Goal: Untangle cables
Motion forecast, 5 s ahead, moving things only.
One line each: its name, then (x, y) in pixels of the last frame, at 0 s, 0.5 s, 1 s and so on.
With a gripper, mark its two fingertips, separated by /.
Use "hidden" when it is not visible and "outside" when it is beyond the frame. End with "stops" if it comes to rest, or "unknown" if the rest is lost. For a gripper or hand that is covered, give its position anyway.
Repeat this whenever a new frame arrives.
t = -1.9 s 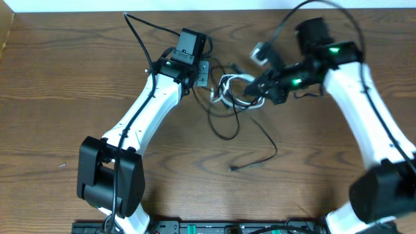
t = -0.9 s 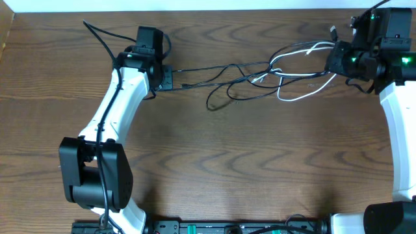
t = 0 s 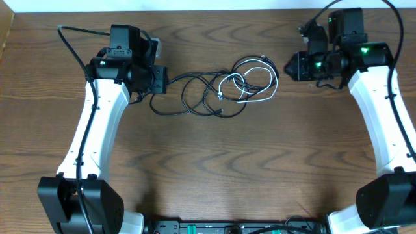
white cable: (250, 83) (250, 83) (250, 83) (249, 84) (247, 87) (248, 85) (243, 63) (251, 49) (291, 42) (339, 37) (386, 31)
long black cable: (205, 93) (205, 93) (205, 93) (205, 94) (205, 94) (203, 97) (206, 100) stops
short black cable: (237, 87) (237, 87) (237, 87) (237, 87) (236, 88) (234, 90) (240, 95) (242, 97) stops
robot's left gripper: (150, 80)/(167, 81) (179, 80)/(195, 83) (180, 78)/(196, 81) (180, 78)/(196, 81) (180, 79)/(196, 82) (181, 77)/(197, 80) stops
robot's right gripper: (285, 69)/(292, 69) (263, 85)/(276, 85) (242, 110)/(253, 101) (239, 119)/(245, 113) (237, 119)/(242, 114) (235, 101)/(235, 101) outside outside outside outside outside

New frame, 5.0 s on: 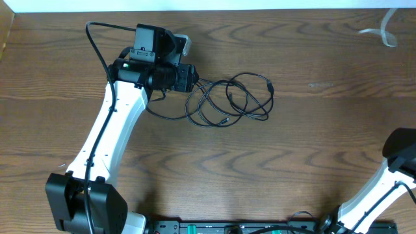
white cable: (386, 31) (396, 42) (396, 41) (397, 41) (398, 41) (401, 42) (406, 44) stops
robot's left gripper: (181, 75)/(197, 77) (181, 74)/(197, 76) (181, 74)/(197, 76) (197, 88)/(213, 92) (201, 99)/(216, 103) (205, 100)/(218, 103) (209, 101)/(216, 102) (210, 106)/(211, 106) (199, 92)/(210, 94) (186, 98)/(199, 101) (185, 95)/(198, 98)
robot's right gripper: outside outside (396, 3)/outside (332, 14)/(361, 20) (325, 18)/(355, 22) (321, 27)/(350, 32) (314, 32)/(343, 36) (305, 34)/(333, 37) (287, 36)/(315, 36) stops

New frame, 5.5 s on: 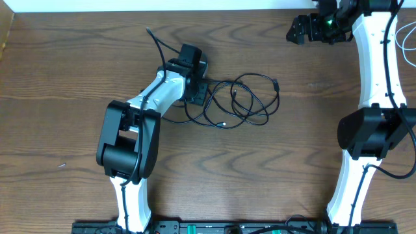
long black cable: (211, 104) (211, 103) (203, 81) (185, 72) (187, 75) (187, 75) (194, 73) (192, 52) (166, 60) (168, 72) (174, 90)
short black cable: (246, 100) (246, 99) (233, 77) (203, 57) (209, 65) (209, 65) (224, 62) (276, 51) (295, 51) (302, 52) (287, 49)
robot's left gripper: (190, 95)/(203, 98) (197, 94)/(198, 95) (189, 47)/(190, 47) (177, 9)/(179, 10) (177, 7)/(179, 7) (174, 8)/(176, 9) (159, 11)/(160, 11) (71, 18)/(72, 18) outside/(0, 58) (25, 69)/(26, 68) (105, 73)/(126, 67)
robot's right gripper: (288, 38)/(316, 37) (284, 40)/(312, 39) (259, 43)/(284, 40) (241, 31)/(258, 25) (195, 40)/(205, 31) (182, 32)/(190, 32) (239, 36)/(239, 36) (326, 36)/(326, 36) (371, 36)/(371, 36) (382, 39)/(382, 39) (287, 39)/(287, 39)

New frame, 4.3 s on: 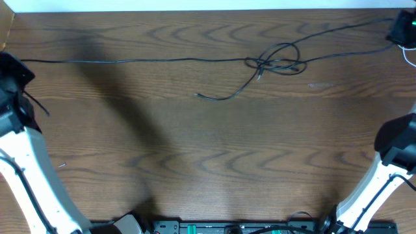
long black cable: (166, 65) (172, 83) (178, 100) (186, 100) (192, 98) (192, 98) (192, 96) (181, 100) (195, 72) (195, 72) (195, 82)
short black cable: (309, 53) (293, 50) (277, 47) (278, 52) (281, 56) (284, 56) (282, 55) (267, 50) (244, 36) (184, 60) (141, 75)
robot's left gripper: outside/(0, 66) (87, 67)/(91, 66) (136, 68)/(160, 63) (180, 62)/(203, 61) (237, 61)/(259, 58) (271, 64)/(290, 56) (284, 68)/(285, 67) (232, 63)/(233, 63) (172, 26)/(173, 26) (129, 25)/(131, 24) (141, 34)/(142, 34)
robot's right gripper: (397, 36)/(397, 36) (312, 36)/(312, 36) (285, 20)/(285, 20) outside outside (299, 4)/(299, 4) (295, 9)/(295, 9) (327, 19)/(327, 19) (347, 57)/(347, 57) (343, 76)/(343, 76) (322, 68)/(343, 76)

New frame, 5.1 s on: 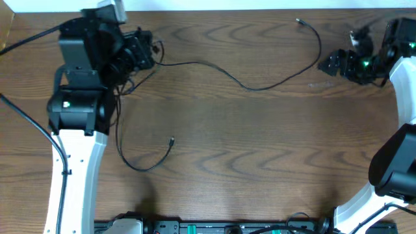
long black cable: (195, 84) (202, 88) (202, 88) (204, 89) (207, 88) (206, 84) (195, 83) (182, 88) (182, 88) (183, 88) (187, 88)
short black cable: (133, 78) (164, 79) (162, 80) (161, 84) (170, 78) (188, 70) (251, 52) (325, 63) (367, 72) (396, 77) (392, 70)
robot's left gripper: (149, 35)/(150, 35) (155, 33)/(156, 32) (163, 35)/(164, 35) (171, 37)/(171, 36) (172, 37)/(173, 37) (156, 39)/(156, 38) (98, 54)/(99, 53) (90, 57)/(91, 56) (95, 57)/(96, 56) (105, 56)/(106, 55) (128, 54)/(129, 53)
robot's right gripper: (318, 65)/(339, 72) (250, 58)/(267, 47) (198, 69)/(214, 52) (188, 62)/(207, 53) (188, 40)/(206, 38) (239, 58)/(239, 58) (335, 43)/(335, 43) (363, 39)/(363, 39) outside outside outside

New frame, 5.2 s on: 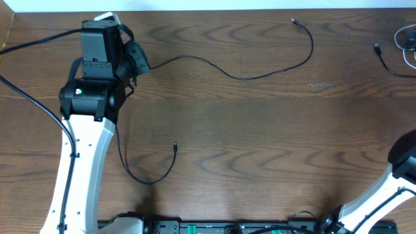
long black cable: (188, 88) (221, 73) (237, 72) (242, 73) (237, 78) (309, 60) (380, 89) (402, 117) (402, 115) (402, 108) (402, 107)
robot's left gripper: (132, 51)/(133, 51) (196, 7)/(197, 8) outside outside (217, 16)/(218, 15) (178, 52)/(198, 45) (176, 53)/(197, 46) (176, 53)/(197, 47) (175, 52)/(195, 46) (171, 56)/(193, 52) (147, 75)/(179, 68)
robot's right gripper: (402, 39)/outside (300, 32)/(322, 28) (233, 34)/(244, 14) (191, 46)/(198, 22) (222, 28)/(222, 28) outside outside outside outside (391, 25)/outside (313, 29)/(352, 21)

